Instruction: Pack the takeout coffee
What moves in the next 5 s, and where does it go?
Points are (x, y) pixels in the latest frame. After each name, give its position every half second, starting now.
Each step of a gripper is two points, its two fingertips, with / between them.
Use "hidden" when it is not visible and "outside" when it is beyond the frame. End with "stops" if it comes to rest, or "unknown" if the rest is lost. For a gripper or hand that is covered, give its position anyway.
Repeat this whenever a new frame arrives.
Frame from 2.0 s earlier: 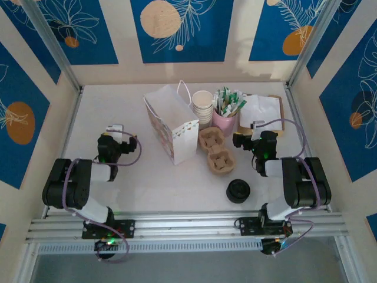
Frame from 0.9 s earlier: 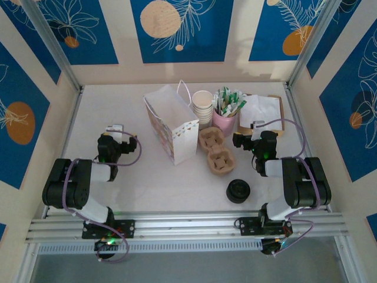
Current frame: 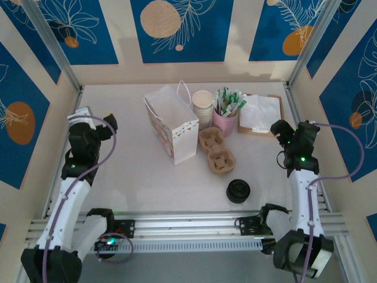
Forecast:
paper cup: (203, 102) (203, 102) (203, 102) (203, 102) (203, 102) (203, 102) (203, 102) (201, 102) (200, 101) (204, 84) (212, 77)
robot's left gripper: (85, 122)/(108, 115) (102, 129)/(116, 123) (107, 131)/(118, 126) (107, 132)/(117, 126) (107, 133)/(116, 127) (107, 132)/(116, 127) (106, 133)/(115, 127) (106, 133)/(115, 128) (106, 133)/(115, 128) (106, 133)/(115, 127) (110, 132)/(119, 127)
robot's right gripper: (278, 125)/(291, 140) (250, 114)/(260, 120) (210, 106)/(218, 113) (207, 101)/(212, 107) (202, 100)/(207, 106) (203, 103)/(209, 109) (205, 105)/(208, 108) (207, 106)/(208, 107) (208, 104)/(208, 105) (213, 88)/(213, 89) (223, 78)/(223, 78)

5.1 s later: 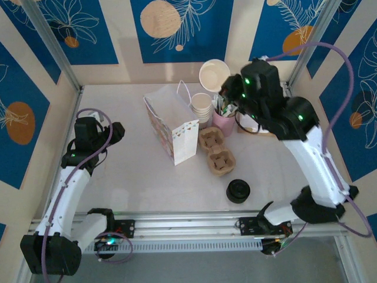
paper cup: (214, 76) (225, 132) (198, 174) (193, 176) (188, 178) (186, 179) stops
robot's left gripper: (112, 132)/(121, 127) (137, 141)/(146, 139) (149, 175)/(157, 174) (156, 183)/(163, 182) (155, 183)/(162, 182) (152, 183)/(160, 182) (149, 183)/(157, 182) (148, 184)/(156, 183) stops
robot's right gripper: (227, 83)/(228, 83) (238, 134)/(239, 134) (211, 171)/(211, 171) (197, 174)/(197, 174) (195, 175)/(200, 176) (211, 166)/(224, 169) (236, 178)/(255, 189) (233, 182)/(252, 191) (232, 183)/(251, 191) stops

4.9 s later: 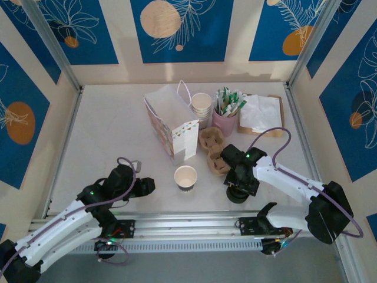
black cup lid: (239, 189) (239, 187) (230, 178) (200, 179) (189, 175) (190, 176) (187, 176) (185, 177) stops
robot's left gripper: (146, 185)/(154, 184) (146, 185)/(154, 184) (146, 186)/(154, 185) (156, 185)/(164, 183) (162, 181)/(170, 178) (161, 181)/(169, 177) (162, 182)/(168, 179) (165, 183)/(172, 180) stops
robot's right gripper: (232, 185)/(248, 191) (233, 182)/(249, 189) (223, 174)/(240, 179) (193, 176)/(211, 175) (183, 172)/(200, 171) (183, 174)/(200, 172) (180, 174)/(197, 172) (179, 176)/(195, 174) stops

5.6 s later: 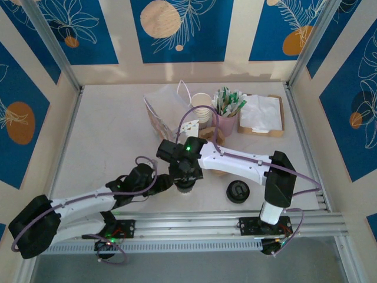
robot's left gripper: (165, 184)/(172, 181) (158, 184)/(166, 181) (160, 181)/(168, 179) (162, 179)/(169, 177) (160, 179)/(167, 178) (159, 179)/(166, 177) (167, 179)/(173, 177) (172, 179)/(176, 177) stops
robot's right gripper: (178, 178)/(194, 176) (178, 179)/(193, 176) (179, 179)/(193, 176) (179, 179)/(194, 177) (179, 179)/(193, 177) (180, 180)/(193, 175) (184, 185)/(195, 175) (184, 188)/(193, 176) stops

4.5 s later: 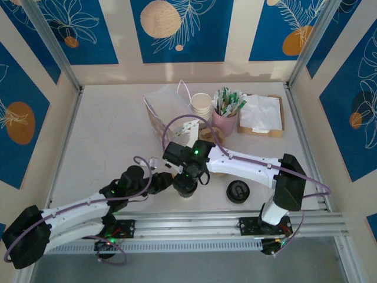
paper cup: (186, 186) (186, 186) (191, 186) (202, 185) (213, 184) (217, 183) stops
black cup lid: (186, 183) (186, 183) (192, 183) (202, 182) (213, 181) (218, 180) stops
robot's left gripper: (173, 181)/(176, 179) (173, 180)/(176, 179) (166, 182)/(171, 180) (161, 183)/(167, 181) (161, 183)/(166, 181) (161, 183)/(166, 180) (158, 180)/(164, 178) (149, 166)/(160, 164) (149, 166)/(161, 165) (148, 168)/(159, 165) (147, 170)/(159, 167)
robot's right gripper: (182, 188)/(191, 176) (182, 187)/(192, 176) (185, 186)/(197, 177) (201, 183)/(215, 177) (212, 182)/(228, 178) (210, 181)/(228, 177) (210, 177)/(229, 174) (220, 144)/(230, 143) (215, 146)/(223, 145) (212, 146)/(221, 144) (211, 148)/(220, 145)

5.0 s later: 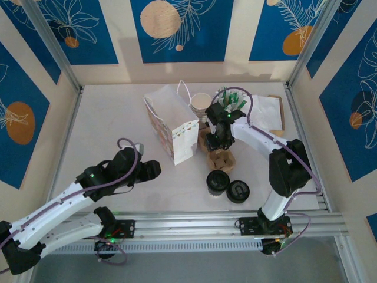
cardboard cup carrier: (216, 150) (216, 150) (216, 150) (216, 150) (217, 149) (218, 146) (217, 147) (218, 145) (220, 140) (224, 134) (228, 129)
robot's left gripper: (147, 170)/(159, 167) (147, 171)/(159, 169) (147, 171)/(159, 168) (147, 171)/(159, 168) (147, 171)/(158, 168) (144, 169)/(155, 166) (143, 169)/(154, 167) (143, 169)/(154, 167) (138, 163)/(150, 160) (123, 135)/(144, 132) (135, 117)/(153, 112)
robot's right gripper: (211, 148)/(220, 145) (211, 148)/(220, 145) (211, 149)/(220, 146) (213, 149)/(220, 147) (213, 148)/(221, 146) (214, 145)/(221, 143) (214, 147)/(221, 146) (213, 147)/(220, 146) (214, 141)/(221, 140) (222, 132)/(230, 131) (228, 128)/(235, 128)

